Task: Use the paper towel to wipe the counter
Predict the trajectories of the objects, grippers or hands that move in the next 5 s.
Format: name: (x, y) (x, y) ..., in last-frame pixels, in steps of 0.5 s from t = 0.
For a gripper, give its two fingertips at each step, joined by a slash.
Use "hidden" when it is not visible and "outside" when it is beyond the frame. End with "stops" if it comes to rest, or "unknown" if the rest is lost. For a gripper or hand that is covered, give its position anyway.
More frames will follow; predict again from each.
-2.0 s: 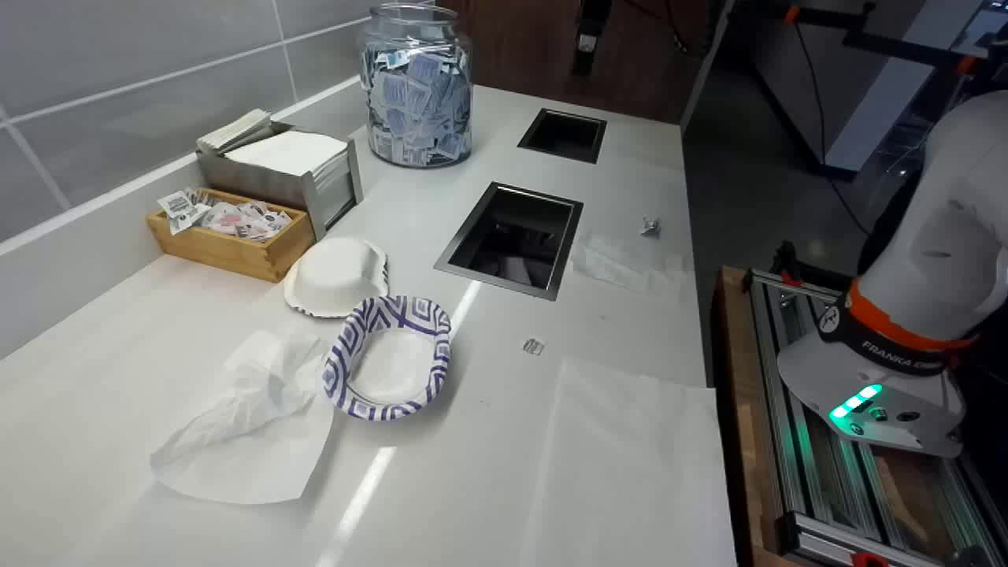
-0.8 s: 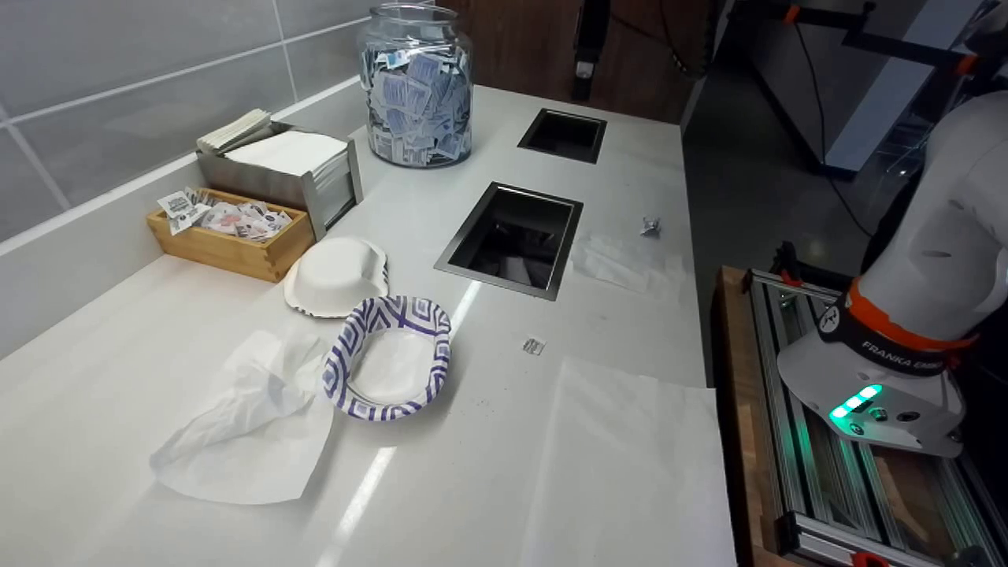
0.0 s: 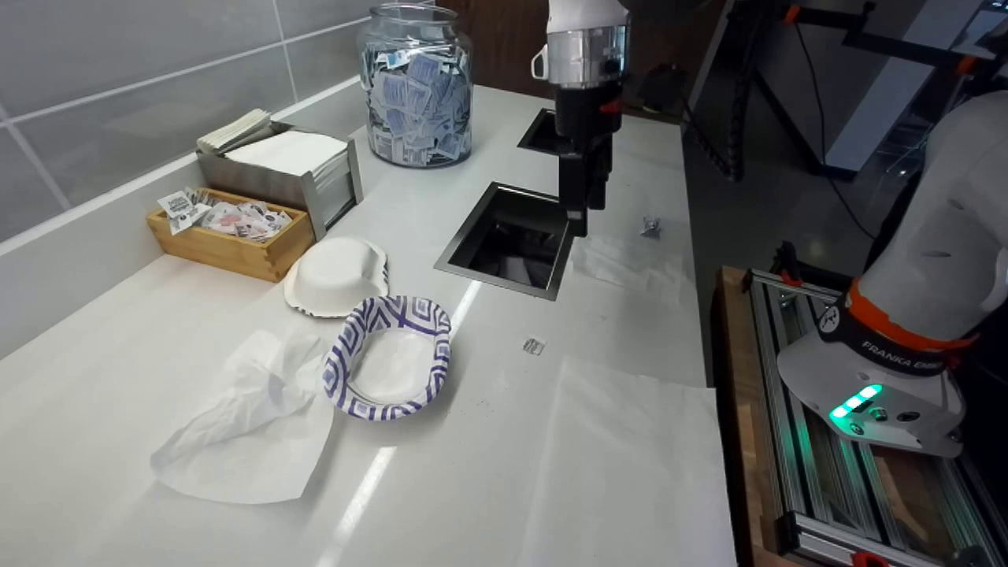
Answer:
white paper towel: (628, 266) (628, 266) (628, 266) (628, 266) (628, 266) (628, 266) (628, 266) (631, 268) (632, 276) (632, 289) (627, 297)
gripper: (596, 209)/(580, 234) (627, 240)/(598, 263) (635, 237)/(601, 257) (651, 244)/(617, 263) (654, 246)/(616, 263) (654, 248)/(612, 261) (639, 253)/(606, 263) (623, 261)/(615, 264) (619, 281)/(618, 281) (618, 296)/(617, 297) (611, 306)/(611, 306)

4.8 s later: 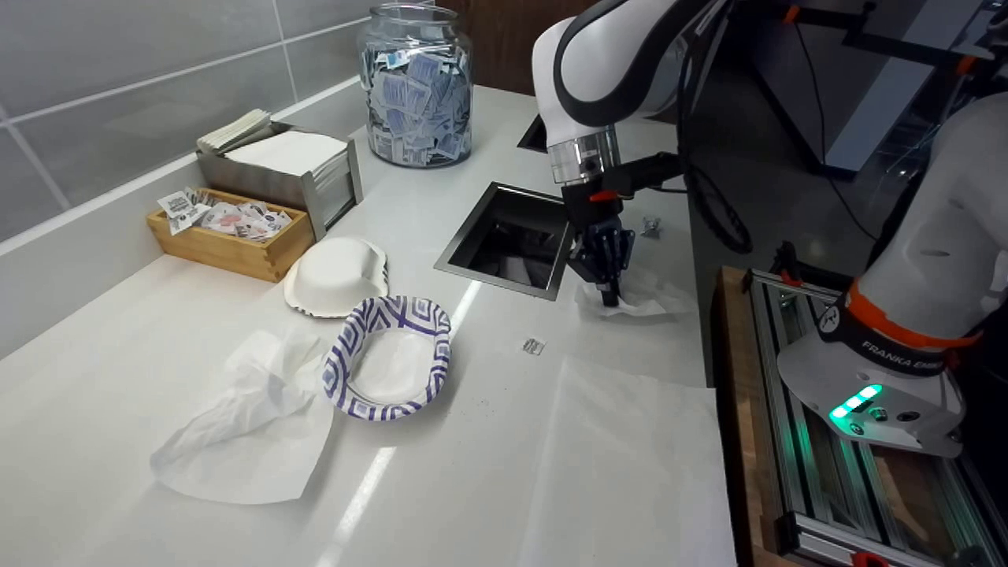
white paper towel: (632, 296) (619, 299) (602, 296) (599, 282) (606, 252) (592, 264) (581, 277) (592, 299) (604, 315) (611, 304) (610, 272)
gripper: (614, 304)/(614, 304) (604, 308)/(603, 308) (587, 305)/(587, 306) (581, 285)/(580, 286) (590, 250)/(590, 251) (572, 240)/(572, 240) (564, 276)/(564, 276) (579, 303)/(579, 303) (595, 331)/(595, 331) (597, 309)/(597, 309) (594, 269)/(594, 270)

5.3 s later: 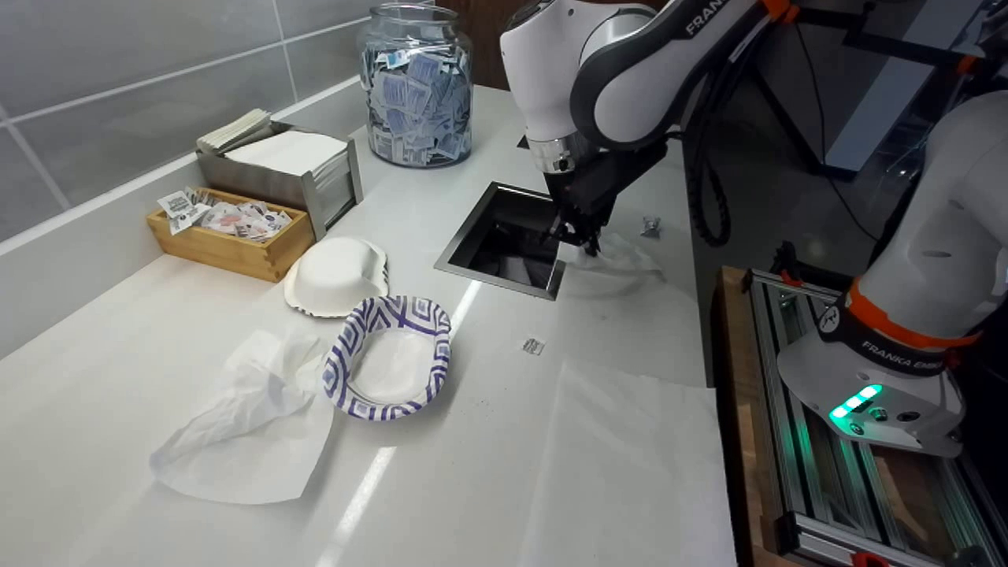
white paper towel: (608, 255) (592, 260) (594, 293) (605, 314) (618, 325) (623, 313) (617, 281) (603, 254) (587, 249) (571, 258) (556, 267)
gripper: (593, 252)/(592, 252) (578, 255)/(578, 255) (580, 301)/(580, 302) (609, 325)/(609, 325) (613, 334)/(613, 335) (612, 320)/(611, 320) (604, 284)/(604, 284) (590, 254)/(589, 255) (577, 245)/(577, 245) (573, 253)/(572, 253) (541, 270)/(540, 270)

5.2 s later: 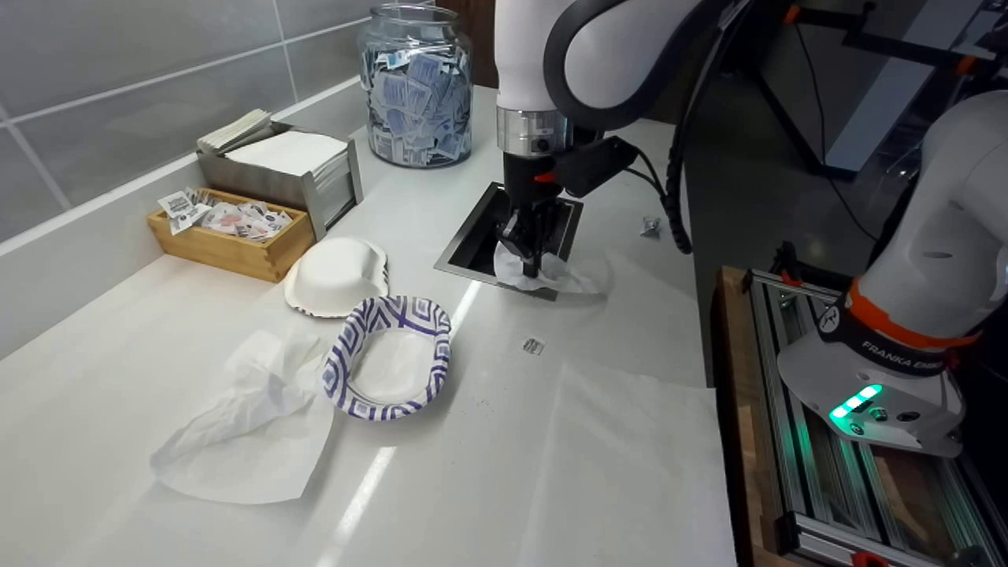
white paper towel: (550, 271) (541, 286) (550, 301) (567, 298) (569, 296) (591, 287) (599, 260) (591, 248) (580, 237) (570, 218) (561, 186)
gripper: (532, 274)/(532, 274) (520, 288)/(519, 289) (540, 309)/(539, 309) (557, 303)/(557, 303) (557, 303)/(557, 303) (580, 293)/(580, 293) (589, 262)/(589, 262) (579, 243)/(579, 243) (578, 237)/(578, 238) (561, 215)/(560, 215) (556, 178)/(556, 178)

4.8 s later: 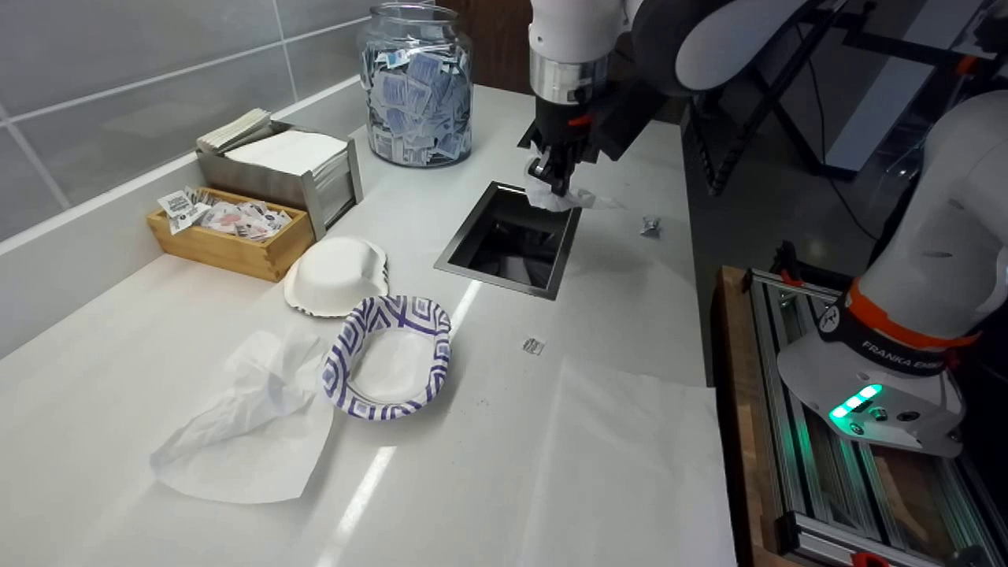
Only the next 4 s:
white paper towel: (565, 197) (554, 170) (548, 164) (541, 163) (533, 171) (533, 214) hidden hidden hidden
gripper: (559, 191)/(559, 192) (549, 170)/(549, 170) (544, 167)/(544, 167) (539, 160)/(538, 161) (548, 148)/(531, 166) (555, 141)/(529, 172) (558, 152)/(532, 182) (555, 159)/(526, 185) (568, 138)/(525, 156)

